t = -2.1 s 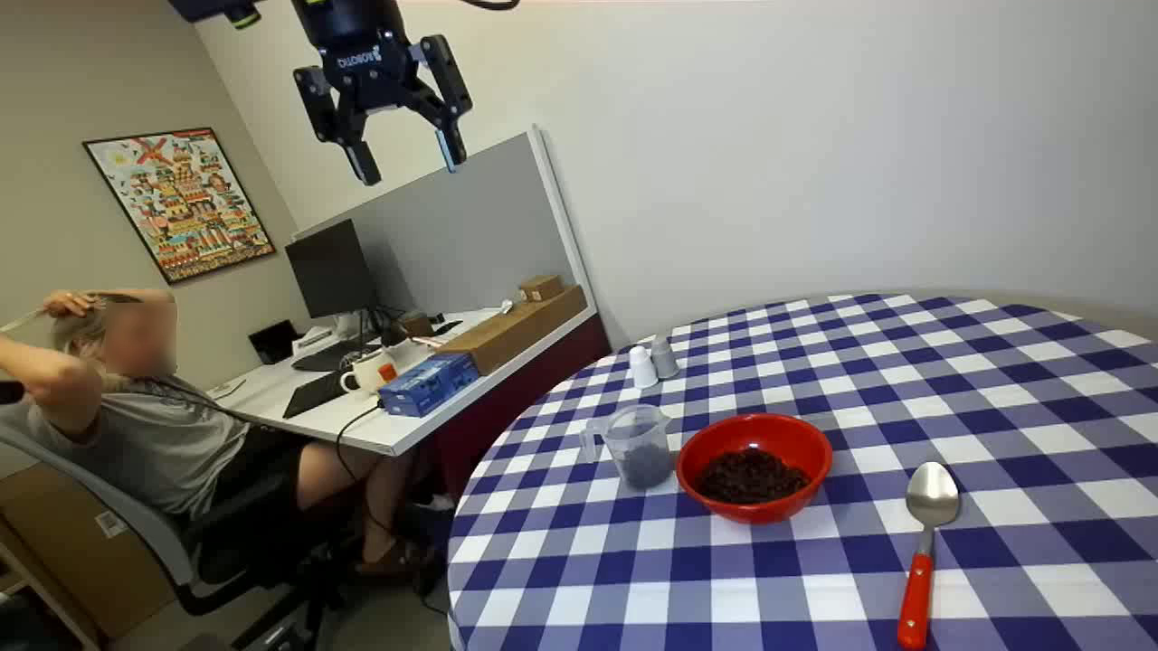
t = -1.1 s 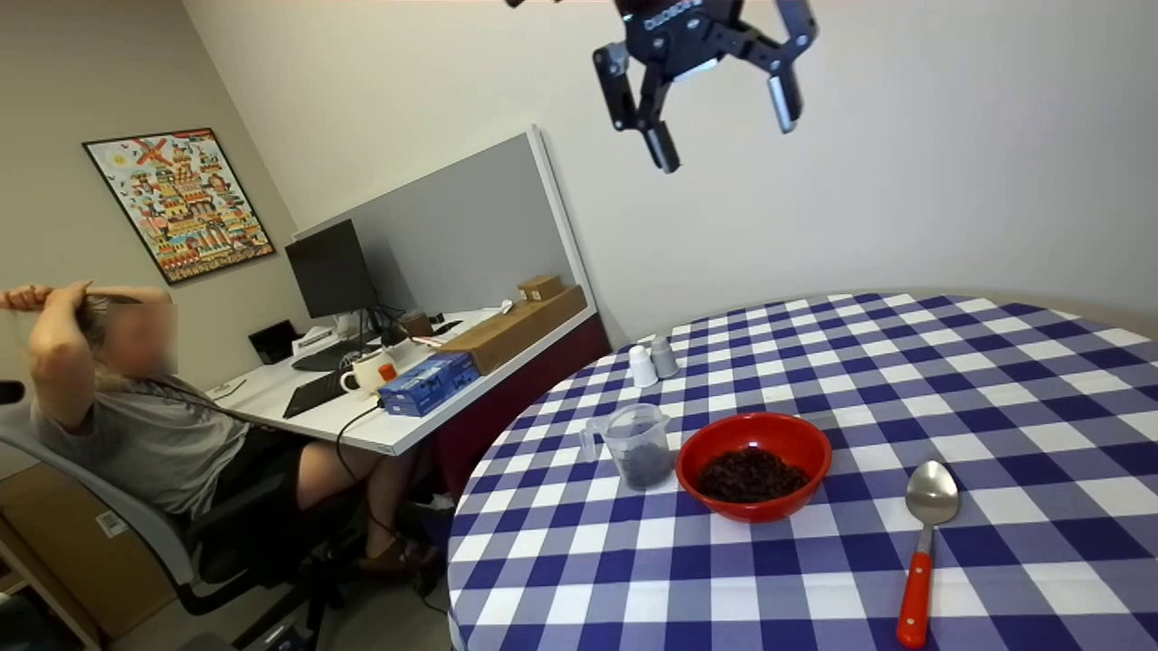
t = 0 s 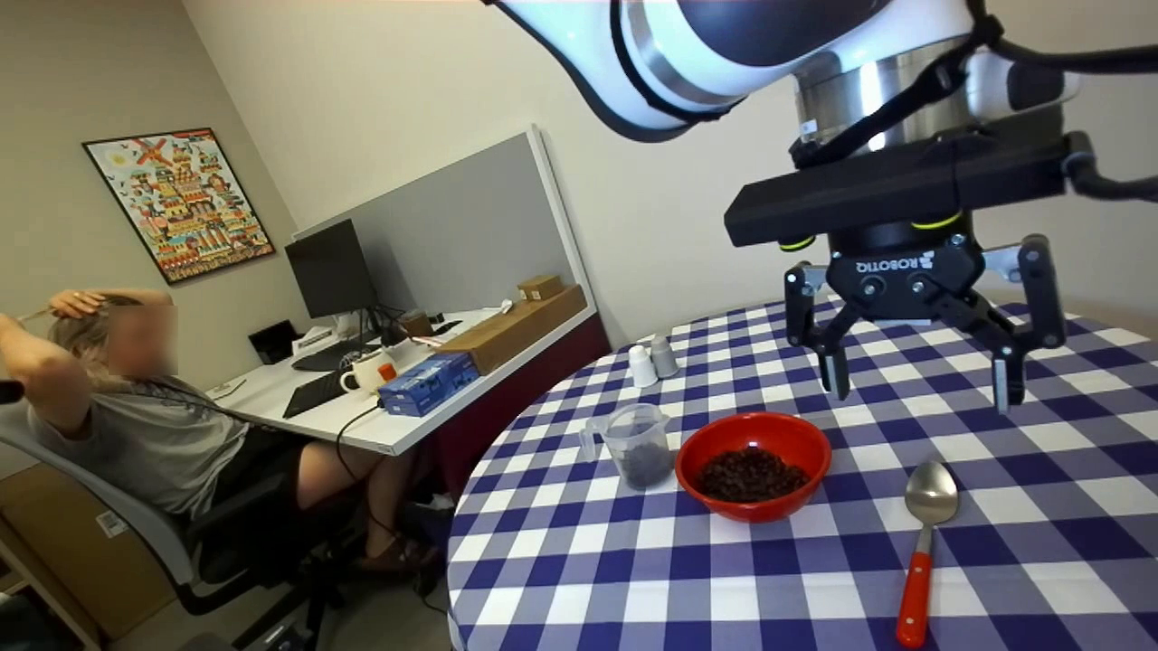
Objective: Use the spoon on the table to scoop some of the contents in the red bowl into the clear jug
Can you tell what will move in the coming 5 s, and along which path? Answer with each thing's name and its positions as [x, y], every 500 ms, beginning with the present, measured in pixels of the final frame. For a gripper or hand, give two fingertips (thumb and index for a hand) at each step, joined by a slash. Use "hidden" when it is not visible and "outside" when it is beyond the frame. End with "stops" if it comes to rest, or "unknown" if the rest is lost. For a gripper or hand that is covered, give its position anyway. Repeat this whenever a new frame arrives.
red-handled metal spoon: [926, 548] [926, 548] [926, 548] [926, 548] [921, 541] [877, 487] [829, 426] [757, 334] [707, 333] [704, 350] [729, 369]
human hand on the left: [14, 325]/[25, 316] [76, 310]/[92, 298] [64, 313]/[79, 301] [47, 317]/[61, 305] [36, 319]/[49, 308] [62, 307]/[75, 295] [78, 298]/[91, 285] [32, 310]/[46, 300] [13, 327]/[24, 320] outside [83, 298]/[94, 284]
human hand on the right: [67, 313]/[49, 307] [55, 315]/[40, 313] [56, 313]/[40, 310] [57, 311]/[40, 307] [56, 309]/[38, 303] [45, 305]/[25, 300] [37, 302]/[17, 296] [56, 306]/[37, 297] [63, 312]/[46, 307] [58, 308]/[40, 304] [49, 309]/[33, 302]
gripper: [1001, 413]/[850, 404] [989, 525]/[843, 497] [978, 584]/[841, 557] [966, 638]/[840, 605] [929, 645]/[877, 630] [913, 636]/[884, 628] [840, 472]/[818, 467] [759, 370]/[739, 369] [725, 360]/[705, 362] [751, 357]/[732, 364] [793, 349]/[780, 360]

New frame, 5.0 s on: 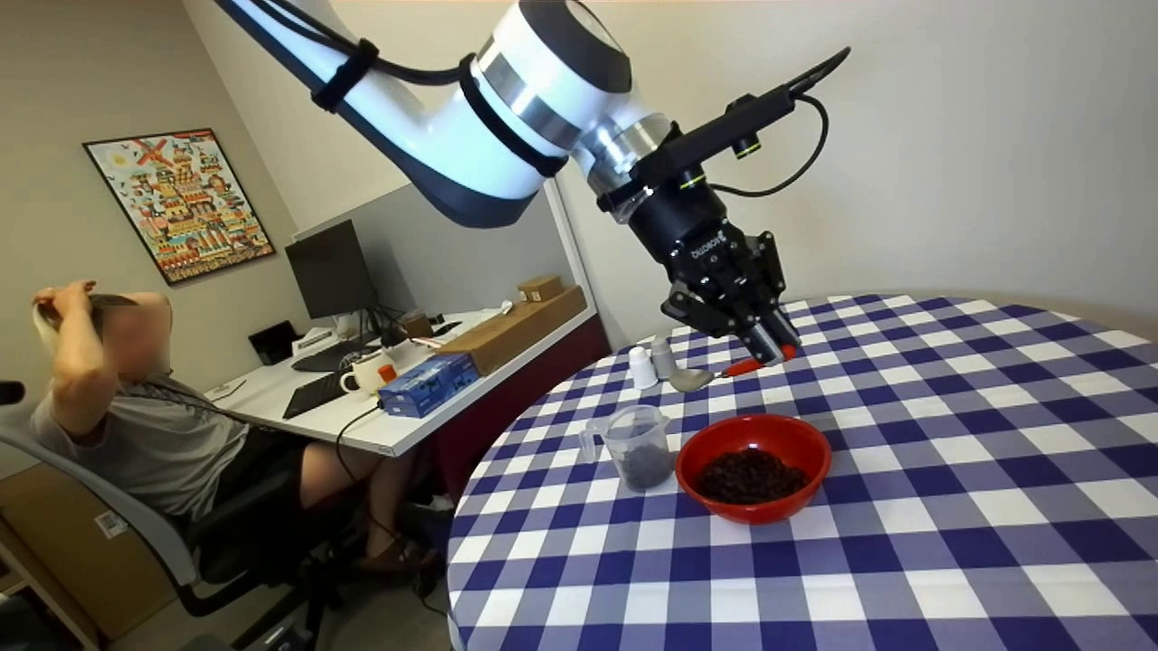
red-handled metal spoon: [729, 369] [775, 363] [795, 371] [777, 404] [783, 408] [788, 412] [812, 405] [774, 383] [769, 382] [792, 384] [834, 439]
human hand on the left: [83, 298]/[94, 284] [71, 306]/[81, 293] [57, 307]/[70, 295] [50, 306]/[63, 295] stops
gripper: [793, 349]/[780, 360] [844, 309]/[841, 322] [865, 310]/[866, 323] [831, 355]/[834, 369] [817, 361]/[823, 374] [830, 352]/[837, 365] [869, 352]/[876, 367] [820, 326]/[828, 339] [811, 321]/[819, 333] [830, 318]/[839, 330] [879, 373]/[889, 389]

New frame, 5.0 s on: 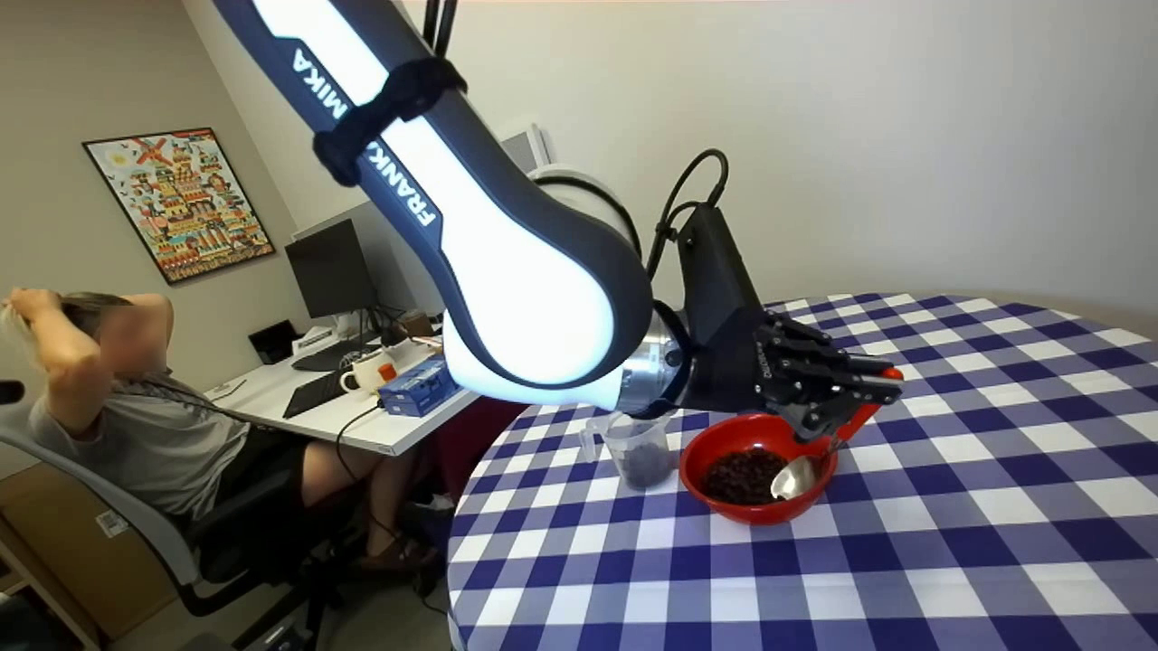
red-handled metal spoon: [834, 439] [814, 460] [803, 478] [808, 498] [814, 515] [804, 523] [771, 528] [733, 533] [716, 537] [701, 536] [694, 524]
red bowl of dark beans: [758, 468] [758, 472] [760, 480] [774, 490] [794, 496] [803, 501] [788, 508] [765, 509] [751, 510] [735, 510] [728, 504]
human hand on the left: [47, 307]/[61, 298] [39, 312]/[52, 301] [32, 313]/[46, 301] [27, 314]/[38, 302] [18, 319]/[28, 307] [23, 316]/[32, 303] [44, 302]/[53, 285] [43, 306]/[54, 293] [54, 303]/[66, 292] [62, 304]/[76, 294] [53, 309]/[66, 298]
gripper: [879, 373]/[889, 389] [858, 411]/[866, 428] [853, 439]/[858, 459] [883, 481]/[882, 505] [888, 521]/[879, 545] [869, 539]/[855, 561] [825, 553]/[806, 571] [751, 560]/[729, 569] [707, 564]/[685, 567] [657, 562]/[638, 558] [648, 549]/[631, 543]

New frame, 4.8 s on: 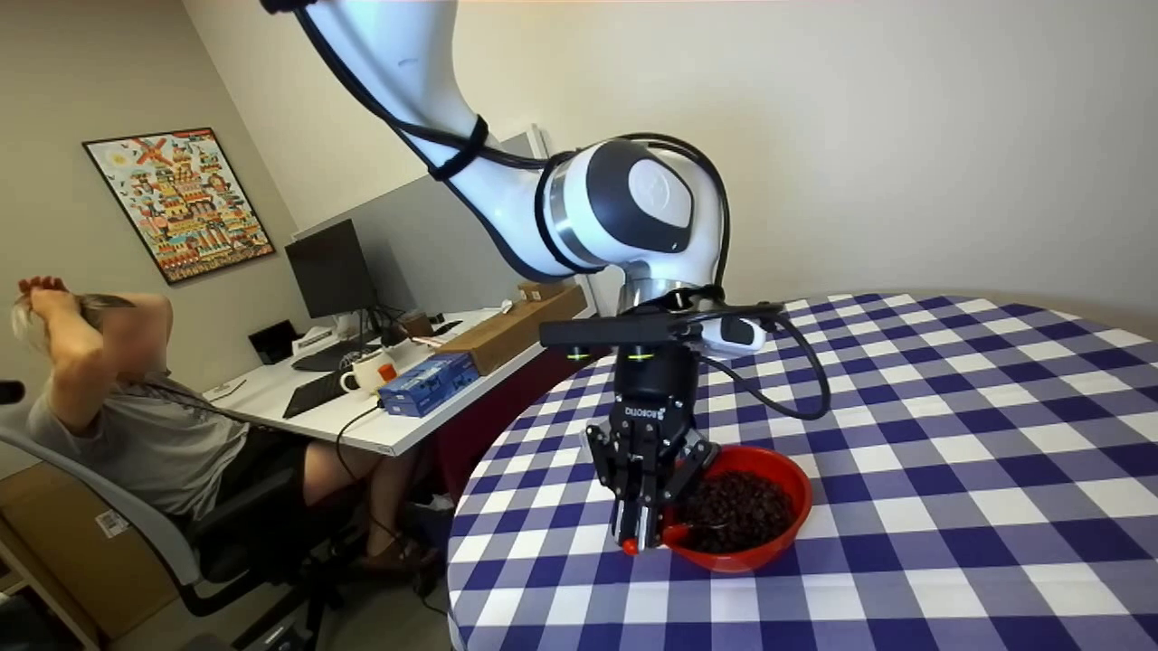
red-handled metal spoon: [693, 530] [694, 514] [688, 492] [694, 489] [694, 476] [673, 438] [640, 421] [606, 419] [588, 418] [592, 419] [604, 419]
human hand on the left: [56, 306]/[69, 295] [49, 315]/[61, 302] [49, 313]/[58, 298] [42, 317]/[47, 302] [36, 317]/[42, 303] [36, 311]/[51, 300] [61, 304]/[74, 291] [60, 305]/[74, 294] [40, 312]/[52, 300] stops
human hand on the right: [36, 295]/[22, 286] [29, 298]/[9, 291] [52, 300]/[36, 289] [51, 303]/[34, 295] [49, 306]/[30, 298] [44, 306]/[26, 300] [46, 316]/[30, 315] [41, 314]/[25, 308] [35, 302]/[14, 294] [46, 301]/[28, 291] [53, 304]/[37, 294]
gripper: [647, 556]/[629, 550] [648, 535]/[631, 528] [644, 516]/[628, 509] [653, 519]/[636, 512] [665, 510]/[647, 503] [642, 467]/[624, 461] [611, 446]/[595, 441] [580, 440]/[564, 436] [560, 437]/[545, 434] [565, 439]/[550, 437] [591, 440]/[574, 439]

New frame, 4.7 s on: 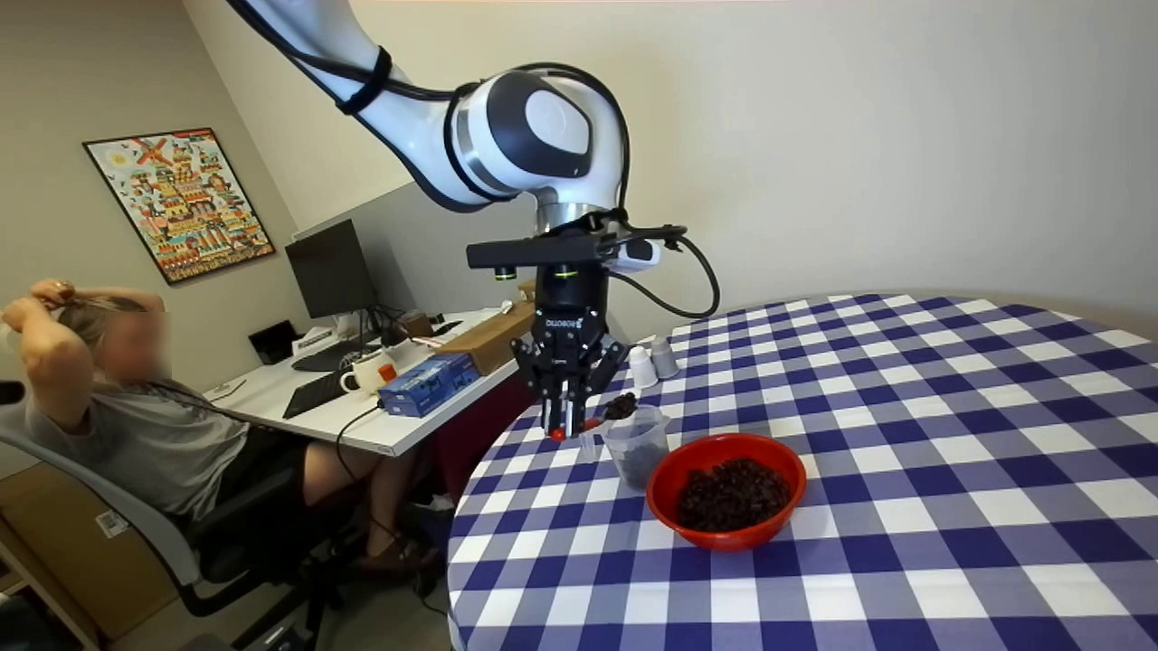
red-handled metal spoon: [595, 420] [608, 419] [621, 418] [633, 418] [635, 416] [637, 415] [639, 414] [640, 412] [640, 410] stops
human hand on the left: [31, 315]/[43, 304] [38, 310]/[51, 299] [46, 305]/[58, 294] [52, 301]/[65, 290] [47, 306]/[60, 295] [42, 311]/[54, 300] [39, 314]/[52, 303] [43, 310]/[56, 299] [48, 306]/[60, 295] [47, 306]/[60, 295] [38, 313]/[49, 302]
gripper: [573, 439]/[557, 438] [598, 439]/[581, 439] [614, 437]/[596, 438] [627, 437]/[609, 440] [628, 440]/[611, 445] [648, 429]/[631, 436] [658, 423]/[642, 432] [653, 420]/[637, 430] [656, 417]/[641, 428] [667, 403]/[653, 416] [671, 394]/[658, 408]

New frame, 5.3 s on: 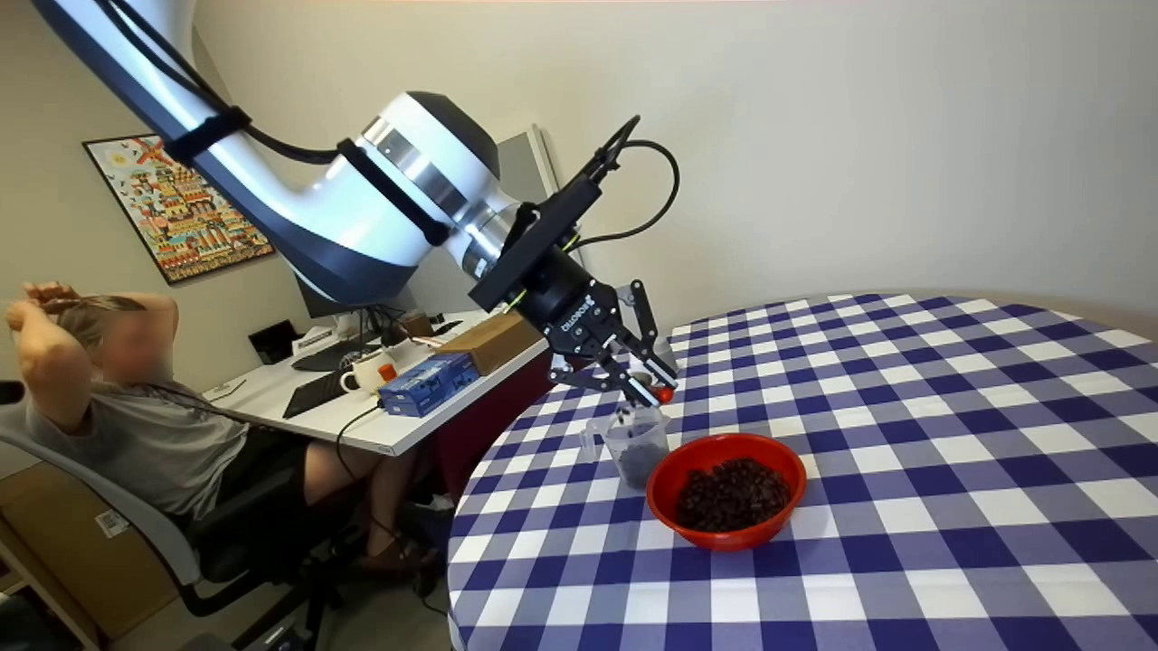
red-handled metal spoon: [639, 398] [642, 387] [645, 376] [648, 365] [651, 354] [654, 358] [662, 392] [746, 409] [829, 425] [904, 457] [946, 505]
human hand on the left: [33, 316]/[43, 306] [31, 315]/[43, 304] [29, 313]/[42, 302] [37, 310]/[51, 300] [47, 307]/[61, 298] [33, 319]/[45, 308] [36, 324]/[49, 313] [58, 321]/[72, 309] [80, 318]/[95, 305] [93, 315]/[106, 300] [115, 310]/[129, 294]
human hand on the right: [45, 300]/[27, 289] [49, 303]/[31, 294] [52, 305]/[36, 298] [52, 309]/[36, 303] [52, 313]/[36, 307] [47, 309]/[29, 302] [52, 307]/[36, 298] [89, 315]/[74, 302] [126, 322]/[112, 307] [167, 336]/[154, 317] [203, 339]/[190, 323]
gripper: [673, 387]/[660, 401] [675, 380]/[664, 395] [679, 364]/[669, 380] [683, 350]/[675, 367] [689, 338]/[682, 355] [691, 344]/[685, 361] [694, 405]/[680, 420] [746, 401]/[727, 410] [855, 417]/[832, 421] [908, 515]/[881, 513] [978, 571]/[947, 566]

